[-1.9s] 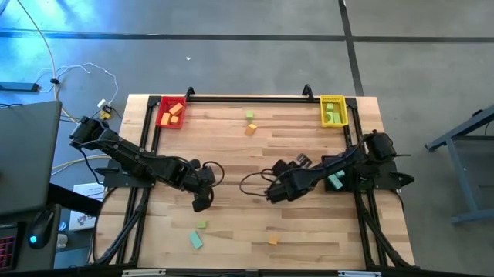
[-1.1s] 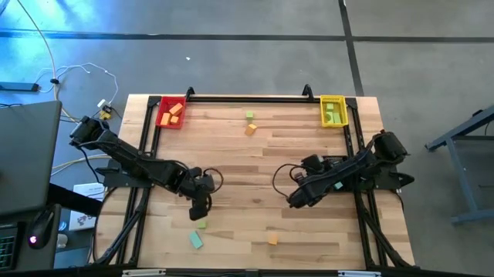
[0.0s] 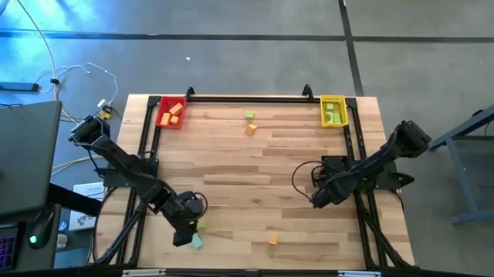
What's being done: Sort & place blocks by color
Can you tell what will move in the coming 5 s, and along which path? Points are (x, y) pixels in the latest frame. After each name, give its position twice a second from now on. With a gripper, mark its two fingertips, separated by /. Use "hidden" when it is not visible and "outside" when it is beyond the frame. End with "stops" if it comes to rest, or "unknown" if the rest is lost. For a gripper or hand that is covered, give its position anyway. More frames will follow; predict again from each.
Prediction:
green block: (202, 225) (202, 225) (202, 225) (204, 224) hidden hidden hidden (242, 185) (244, 186) (250, 186) (255, 183)
robot's left gripper: (198, 223)/(198, 232) (198, 221)/(198, 231) (200, 221)/(200, 230) (201, 218)/(202, 227) (205, 217)/(206, 226) (207, 216)/(208, 223) (223, 209)/(223, 214) (243, 187)/(243, 192) (245, 188)/(243, 191) (253, 187)/(251, 190) (256, 185)/(254, 188)
robot's right gripper: (328, 170)/(339, 168) (320, 166)/(330, 163) (318, 165)/(328, 162) (318, 165)/(328, 162) (318, 165)/(328, 162) (318, 166)/(328, 163) (308, 170)/(317, 165) (292, 180)/(297, 171) (265, 192)/(264, 180) (254, 192)/(251, 180) (253, 192)/(250, 180)

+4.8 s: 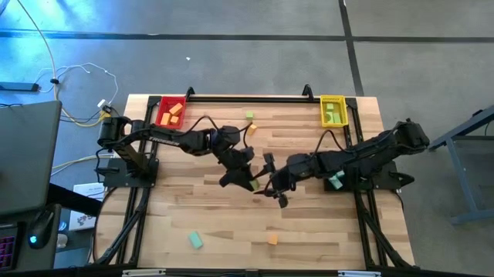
green block: (255, 184) (255, 182) (264, 167) (273, 151) hidden hidden hidden hidden hidden hidden hidden
robot's left gripper: (255, 186)/(253, 189) (256, 183)/(254, 186) (259, 172)/(258, 179) (253, 154)/(254, 162) (241, 156)/(243, 165) (231, 179)/(230, 189) (230, 186)/(229, 196) (230, 183)/(230, 194) stops
robot's right gripper: (254, 192)/(250, 180) (252, 188)/(250, 181) (254, 178)/(254, 172) (269, 157)/(271, 152) (288, 131)/(292, 128) (302, 117)/(307, 114) (322, 108)/(327, 106) (330, 112)/(335, 110) (328, 113)/(336, 110) (320, 114)/(328, 111) (297, 141)/(304, 135)

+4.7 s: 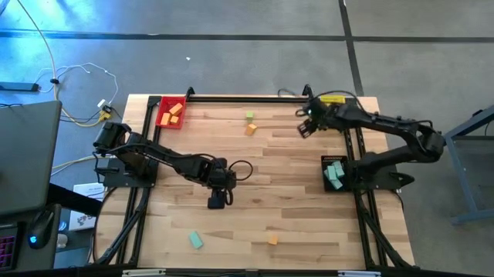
robot's left gripper: (227, 183)/(227, 193) (226, 183)/(225, 193) (226, 182)/(226, 192) (224, 187)/(226, 197) (220, 198)/(222, 208) stops
robot's right gripper: (308, 123)/(316, 119) (294, 153)/(300, 147) (286, 181)/(290, 174) (277, 200)/(277, 191) (273, 205)/(272, 194) (273, 217)/(274, 206) (275, 237)/(275, 226) (273, 243)/(273, 232) stops

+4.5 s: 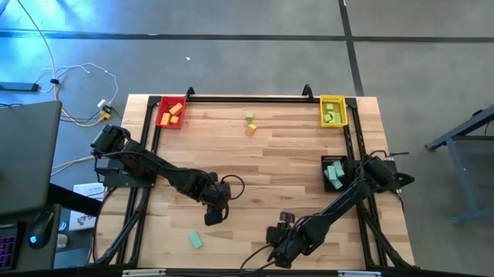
orange block: hidden hidden hidden hidden (261, 199) (257, 183) (255, 167) (254, 157) (254, 152) (253, 154) (241, 140)
robot's left gripper: (220, 199)/(222, 209) (220, 199)/(222, 209) (221, 197)/(222, 208) (228, 199)/(227, 210) (245, 185)/(245, 196) (248, 163)/(251, 174) (252, 155)/(256, 165) (253, 148)/(257, 158) (255, 144)/(259, 151) (254, 145)/(256, 151) (239, 133)/(241, 137)
robot's right gripper: (274, 246)/(275, 236) (273, 246)/(274, 236) (270, 244)/(272, 234) (268, 238)/(269, 233) (258, 215)/(261, 210) (255, 182)/(259, 177) (251, 169)/(254, 164) (250, 157)/(254, 152) (250, 154)/(254, 149) (248, 156)/(255, 148) (249, 151)/(257, 141)

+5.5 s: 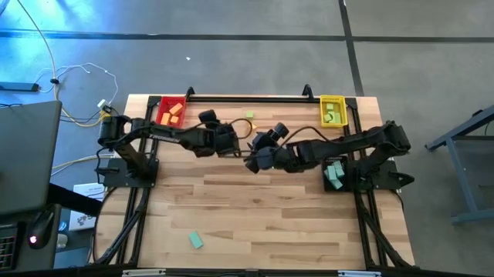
robot's left gripper: (220, 122)/(222, 126) (203, 113)/(206, 117) (184, 104)/(188, 108) (172, 100)/(177, 103) (172, 99)/(176, 102) (173, 104)/(178, 106) (172, 103)/(179, 107) (178, 109)/(185, 113) (201, 128)/(206, 133) (208, 147)/(210, 153) (208, 153)/(210, 160)
robot's right gripper: (249, 143)/(257, 133) (250, 127)/(257, 119) (245, 108)/(252, 99) (241, 89)/(249, 82) (240, 93)/(247, 87) (241, 100)/(248, 93) (243, 103)/(250, 96) (242, 107)/(247, 100) (250, 111)/(252, 103) (249, 115)/(250, 106) (250, 116)/(251, 107)

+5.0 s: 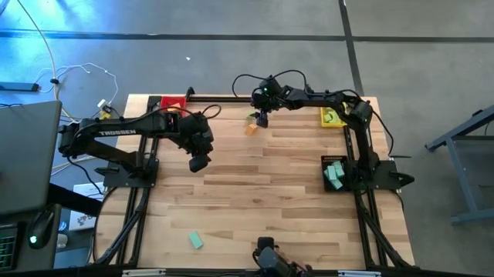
robot's left gripper: (208, 153)/(210, 160) (210, 153)/(211, 159) (210, 153)/(211, 159) (210, 153)/(211, 160) (210, 152)/(211, 159) (210, 153)/(211, 160) (210, 153)/(211, 159) (210, 155)/(211, 163) (210, 162)/(210, 170) (208, 174)/(206, 184) (204, 183)/(202, 195)
robot's right gripper: (250, 116)/(251, 107) (245, 106)/(246, 97) (247, 116)/(248, 107) (249, 120)/(250, 111) (249, 119)/(250, 115) (253, 116)/(254, 112) (268, 109)/(269, 105) (293, 112)/(296, 109) (323, 104)/(328, 102) (327, 108)/(334, 106) (321, 111)/(330, 109)

